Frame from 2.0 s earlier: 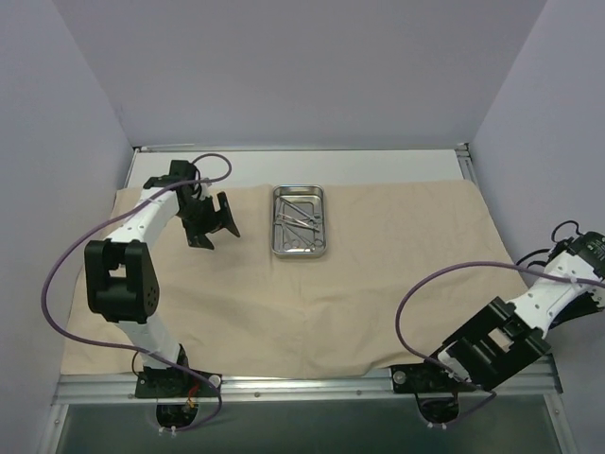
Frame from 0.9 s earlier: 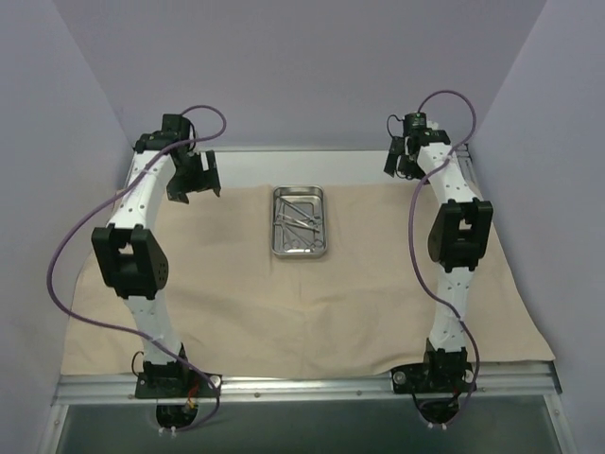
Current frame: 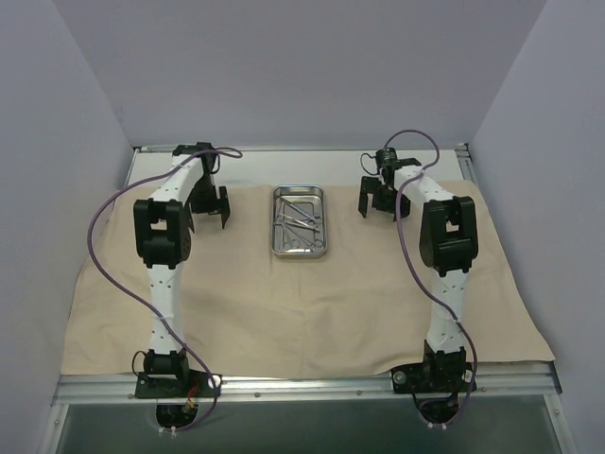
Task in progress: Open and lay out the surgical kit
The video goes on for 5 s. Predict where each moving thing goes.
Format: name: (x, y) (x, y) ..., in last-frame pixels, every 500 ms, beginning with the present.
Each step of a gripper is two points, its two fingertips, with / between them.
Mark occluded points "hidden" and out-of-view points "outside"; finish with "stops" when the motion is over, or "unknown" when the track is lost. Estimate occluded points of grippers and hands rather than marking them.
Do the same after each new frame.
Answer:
beige cloth wrap: (302, 281) (305, 274) (308, 266) (310, 255) (307, 254) stops
steel instrument tray: (299, 221) (302, 213) (305, 205) (310, 196) (308, 193) (305, 196) stops
steel surgical scissors: (302, 212) (305, 204) (308, 195) (313, 188) (311, 185) (308, 187) stops
robot's left gripper: (194, 231)/(223, 227) (200, 228)/(227, 220) (211, 213)/(228, 196) (214, 202)/(229, 184) (203, 208)/(218, 189) (200, 211)/(215, 190) (193, 211)/(210, 191) (173, 219)/(200, 206) (201, 287)/(228, 281) (200, 302)/(230, 292) (184, 279)/(216, 267)
robot's right gripper: (365, 216)/(393, 219) (364, 202)/(391, 207) (376, 195)/(402, 204) (373, 186)/(399, 194) (371, 187)/(397, 193) (369, 188)/(395, 193) (368, 186)/(394, 191) (356, 204)/(387, 206) (330, 308)/(361, 304) (331, 312)/(362, 310) (324, 312)/(354, 307)

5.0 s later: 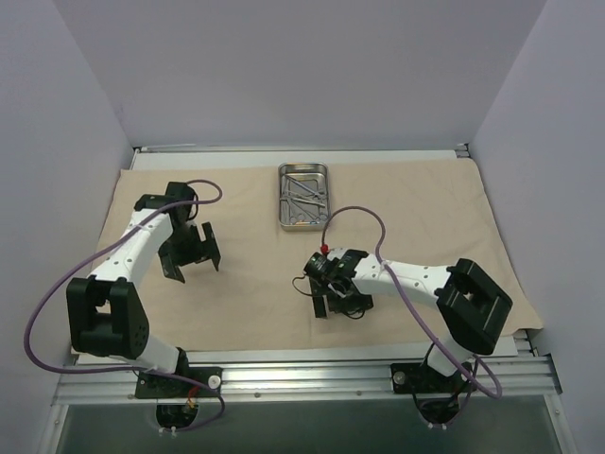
robot's left gripper: (184, 281)/(217, 269) (173, 264)/(205, 250) (163, 260)/(194, 245) (168, 260)/(198, 245) (195, 240)/(200, 237) (197, 248)/(197, 248) (196, 249)/(197, 248) (178, 228)/(196, 215) (200, 227)/(216, 215) (204, 228)/(219, 217) (197, 226)/(212, 214)
robot's right gripper: (326, 315)/(357, 310) (276, 290)/(286, 285) (265, 315)/(265, 315) (252, 307)/(252, 307) (223, 305)/(223, 305) (228, 328)/(228, 328) (232, 330)/(232, 330) (297, 224)/(311, 221) (431, 259)/(446, 268) (438, 289)/(453, 301) (432, 265)/(450, 275)

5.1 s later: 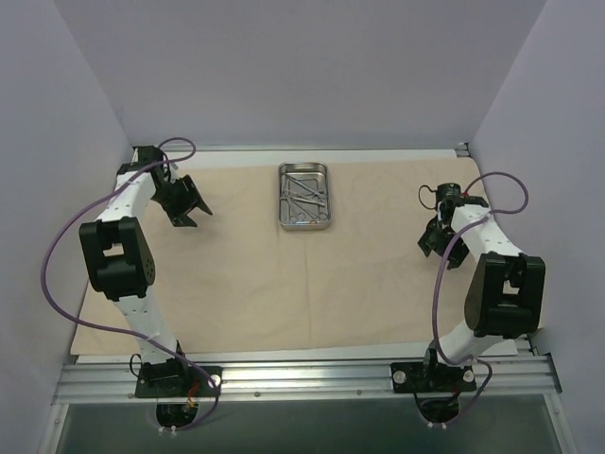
steel instrument tray: (304, 197) (304, 197) (304, 197) (304, 197) (299, 198) (290, 201) (248, 220) (231, 234) (225, 244) (219, 255) (213, 265)
steel surgical scissors: (307, 188) (307, 188) (307, 188) (307, 188) (301, 190) (291, 192) (246, 211) (228, 225) (221, 236) (214, 247) (207, 258)
robot's left gripper: (197, 226)/(212, 213) (195, 226)/(212, 212) (189, 224)/(211, 209) (192, 226)/(215, 212) (196, 228)/(219, 215) (194, 228)/(218, 215) (193, 228)/(218, 215) (183, 250)/(204, 234) (186, 262)/(195, 255) (178, 276)/(195, 262) (167, 271)/(188, 254)
robot's right gripper: (430, 258)/(448, 268) (426, 271)/(442, 282) (353, 176)/(377, 180) (321, 194)/(343, 194) (318, 195)/(330, 195) (314, 201)/(315, 201) (267, 211)/(268, 211) (249, 225)/(250, 225) (236, 238)/(236, 238) (230, 254)/(232, 253) (224, 255)/(238, 247)

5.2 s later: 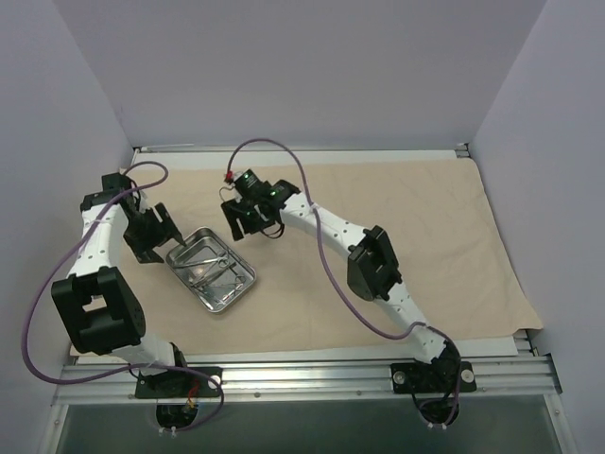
robot's left gripper: (163, 261)/(186, 245) (193, 262)/(204, 241) (205, 264)/(212, 244) (209, 257)/(214, 242) (214, 271)/(219, 256) (215, 265)/(218, 257) (213, 263)/(213, 262) (199, 265)/(206, 246) (197, 273)/(203, 257) (200, 263)/(201, 260) (197, 257)/(198, 254)
robot's right gripper: (237, 236)/(253, 229) (296, 225)/(315, 222) (319, 228)/(338, 226) (332, 228)/(351, 228) (337, 229)/(355, 229) stops

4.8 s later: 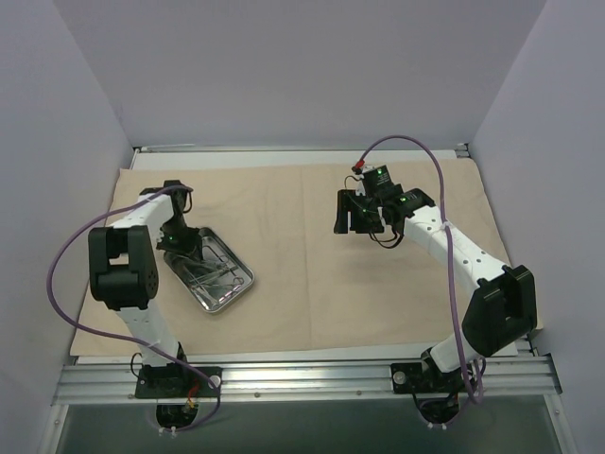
steel surgical scissors: (202, 262) (218, 249) (255, 238) (265, 236) (268, 236) (270, 236) (271, 237) (280, 238) (325, 245) (321, 263) (309, 263)
robot's left gripper: (199, 262)/(200, 259) (205, 253)/(207, 250) (252, 228)/(256, 226) (265, 227)/(268, 226) (268, 228)/(271, 227) (269, 229)/(272, 228) (269, 228)/(272, 227) (264, 229)/(276, 225) (218, 236)/(247, 228) (210, 245)/(238, 238) (207, 248)/(234, 239)
robot's right gripper: (337, 230)/(355, 230) (331, 227)/(348, 226) (294, 228)/(306, 226) (273, 235)/(281, 235) (270, 235)/(278, 235) (266, 234)/(270, 234) (266, 237)/(269, 237) (269, 239)/(269, 239) (330, 244)/(330, 244) (320, 265)/(321, 266) (308, 265)/(308, 265)

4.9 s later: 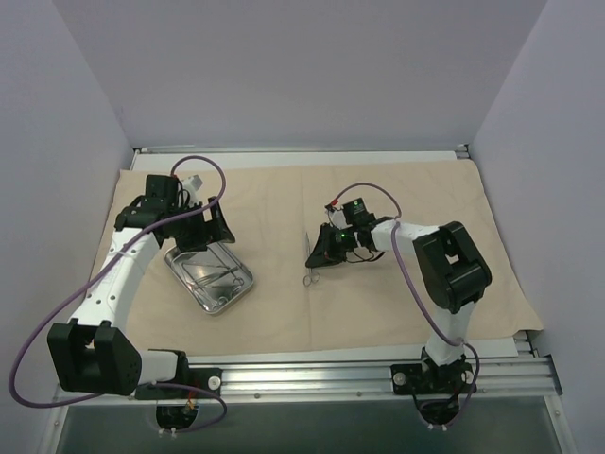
robot's left gripper: (208, 247)/(234, 238) (204, 250)/(231, 241) (205, 251)/(232, 241) (207, 253)/(233, 243) (207, 254)/(233, 243) (208, 254)/(233, 244) (207, 255)/(233, 245) (208, 256)/(233, 246) (205, 259)/(231, 248) (204, 268)/(229, 256) (203, 285)/(216, 267)
robot's right gripper: (308, 264)/(308, 264) (308, 267)/(308, 267) (310, 269)/(310, 269) (310, 267)/(315, 269) (314, 271)/(320, 272) (304, 250)/(312, 248) (313, 257)/(320, 255) (309, 256)/(316, 254) (309, 257)/(313, 257) (304, 257)/(316, 256) (309, 229)/(327, 227)

